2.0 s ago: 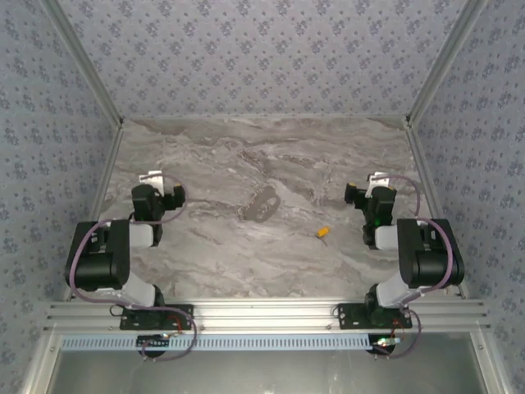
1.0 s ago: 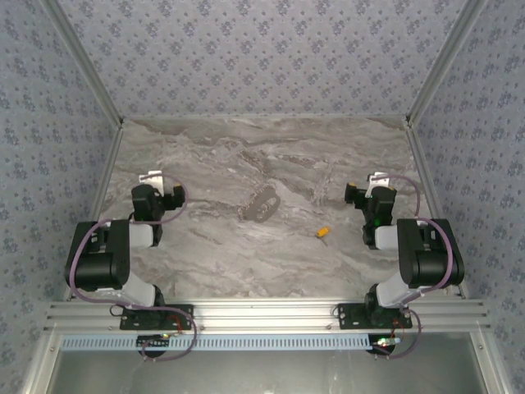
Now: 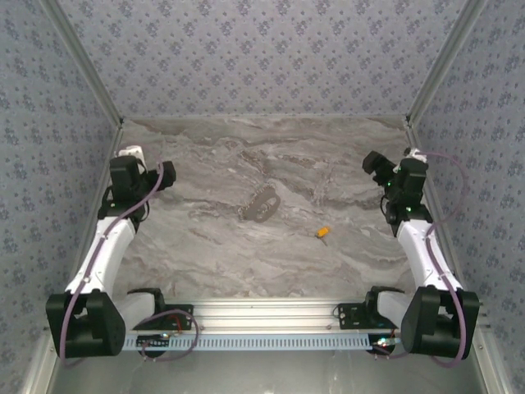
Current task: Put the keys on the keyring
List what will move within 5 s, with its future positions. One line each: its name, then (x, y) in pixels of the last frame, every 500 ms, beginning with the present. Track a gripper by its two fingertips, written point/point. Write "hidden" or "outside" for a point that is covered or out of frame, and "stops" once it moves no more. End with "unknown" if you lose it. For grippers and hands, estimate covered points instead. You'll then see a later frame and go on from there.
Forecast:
metal key holder plate with rings: (260, 204) (260, 204) (260, 204) (259, 205) (253, 214) (248, 222) stops
robot's left gripper: (138, 173)/(167, 166) (162, 189)/(186, 175) (175, 189)/(198, 175) (179, 189)/(201, 175) (180, 190)/(202, 175) (181, 188)/(204, 174) (187, 191)/(210, 176) (194, 209)/(219, 193) (203, 210)/(228, 197) (205, 209)/(231, 197) (206, 207)/(231, 195)
robot's right gripper: (373, 155)/(394, 170) (312, 177)/(328, 184) (273, 173)/(286, 177) (263, 172)/(274, 176) (264, 184)/(274, 188) (262, 210)/(271, 213) (279, 202)/(289, 207) (303, 203)/(314, 208) (290, 216)/(299, 219) (274, 203)/(281, 206) (271, 204)/(276, 206)

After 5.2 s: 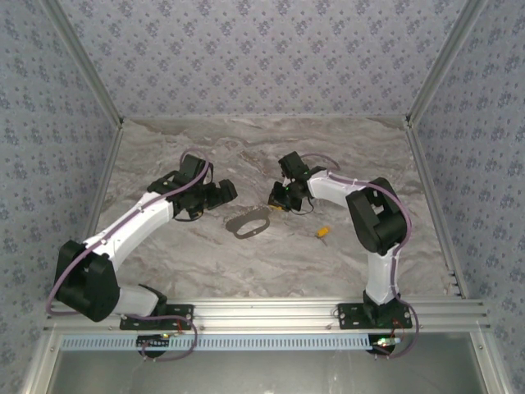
metal key holder plate with rings: (248, 222) (247, 222) (246, 228) (242, 234) stops
robot's left gripper: (206, 207)/(231, 195) (206, 207)/(231, 195) (208, 201)/(234, 190) (210, 202)/(235, 191) (237, 215)/(256, 214) (256, 233)/(269, 233) (259, 234)/(271, 234) (263, 230)/(274, 230) (264, 226)/(273, 227) (258, 224)/(270, 226) (267, 223)/(277, 228)
robot's right gripper: (271, 205)/(275, 206) (271, 205)/(271, 206) (275, 219)/(275, 219) (269, 220)/(278, 225) (286, 226)/(304, 233) (297, 216)/(324, 224) (303, 222)/(328, 231) (304, 223)/(326, 233) (304, 223)/(325, 232) (304, 223)/(324, 233) (305, 227)/(325, 237)

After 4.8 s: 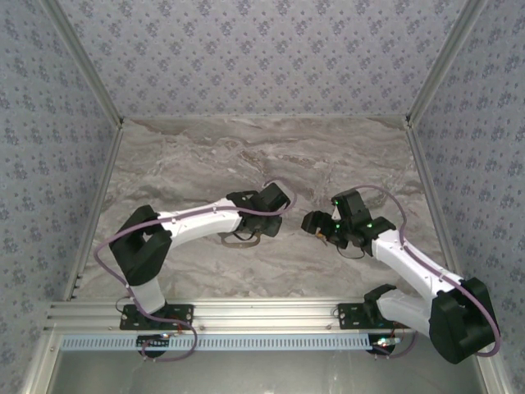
metal key holder plate with rings: (240, 234) (240, 234) (240, 234) (240, 234) (240, 234) (239, 234) hidden (295, 182) hidden (288, 151) (302, 147)
robot's left gripper: (262, 221)/(274, 225) (267, 228)/(276, 233) (267, 229)/(275, 235) (266, 229)/(273, 234) (264, 227)/(269, 232) (262, 226)/(264, 228) (272, 212)/(272, 212) (286, 167)/(286, 167) (278, 130)/(278, 130) (287, 121)/(287, 121) (296, 119)/(296, 119)
robot's right gripper: (305, 225)/(325, 236) (307, 229)/(326, 239) (307, 229)/(327, 240) (307, 229)/(327, 240) (308, 230)/(327, 241) (307, 230)/(327, 241) (308, 224)/(328, 236) (327, 172)/(341, 187) (331, 139)/(341, 152) (327, 115)/(331, 121) (307, 113)/(310, 114)

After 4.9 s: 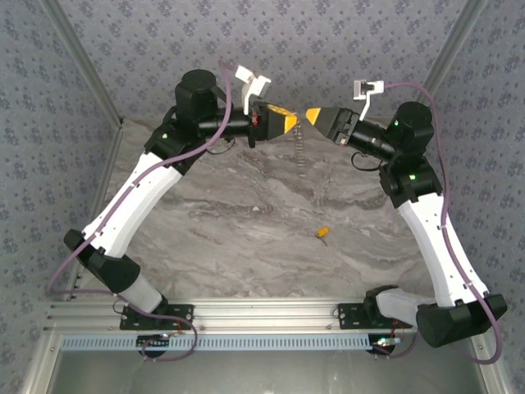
metal key holder plate with rings: (299, 145) (313, 152) (297, 150) (294, 151) (290, 156) (297, 161) (312, 155) (311, 132) (300, 119) (306, 115) (291, 115)
robot's left gripper: (295, 120)/(295, 120) (297, 120)/(297, 120) (298, 126)/(298, 126) (300, 129)/(300, 129) (299, 130)/(299, 130) (300, 131)/(300, 131) (295, 118)/(300, 125) (282, 99)/(289, 102) (292, 89)/(296, 91) (290, 80)/(293, 81) (293, 81)/(295, 82)
robot's right gripper: (308, 113)/(311, 114) (301, 118)/(303, 118) (315, 114)/(318, 115) (304, 120)/(306, 119) (302, 122)/(302, 122) (303, 125)/(304, 125) (312, 122)/(312, 122) (323, 91)/(323, 91) (313, 80)/(313, 80) (310, 77)/(310, 77) (304, 78)/(304, 78)

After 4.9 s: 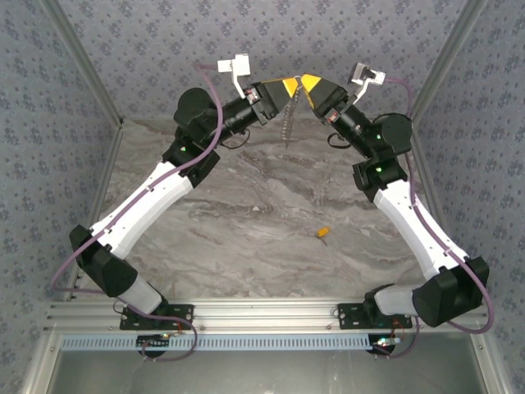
metal key holder plate with rings: (290, 115) (294, 115) (296, 121) (288, 135) (297, 151) (302, 158) (294, 149) (300, 137) (312, 125) (311, 122) (303, 123)
robot's left gripper: (292, 81)/(295, 81) (293, 81)/(294, 81) (295, 81)/(295, 81) (291, 107)/(291, 107) (296, 114)/(296, 114) (299, 124)/(299, 124) (301, 120)/(301, 120) (299, 111)/(303, 115) (288, 96)/(293, 95) (300, 92)/(304, 90) (299, 88)/(302, 86)
robot's right gripper: (304, 78)/(304, 78) (305, 77)/(305, 77) (303, 78)/(303, 78) (338, 94)/(338, 101) (321, 119)/(323, 121) (312, 121)/(313, 122) (304, 120)/(305, 121) (308, 114)/(308, 114) (325, 95)/(325, 95) (313, 91)/(313, 91) (309, 92)/(308, 92)

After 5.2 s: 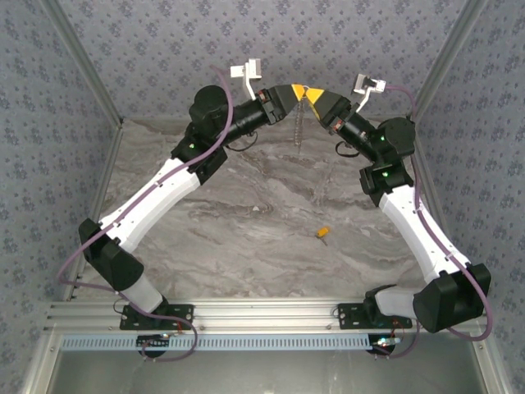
metal key holder plate with rings: (299, 123) (301, 124) (302, 126) (303, 131) (305, 141) (301, 143) (293, 142) (299, 149) (309, 143) (308, 135) (305, 129)
robot's left gripper: (299, 90)/(302, 89) (300, 89)/(301, 88) (301, 89)/(301, 89) (290, 94)/(290, 94) (294, 97)/(294, 97) (296, 115)/(296, 115) (296, 115)/(296, 115) (297, 115)/(297, 115) (289, 96)/(299, 97) (290, 104)/(295, 102) (297, 96)/(300, 94)
robot's right gripper: (309, 92)/(308, 92) (309, 91)/(309, 92) (308, 91)/(308, 92) (342, 93)/(341, 98) (329, 101)/(329, 104) (308, 112)/(309, 113) (303, 115)/(304, 116) (300, 119)/(300, 119) (309, 115)/(309, 115) (319, 102)/(319, 102) (308, 96)/(308, 96)

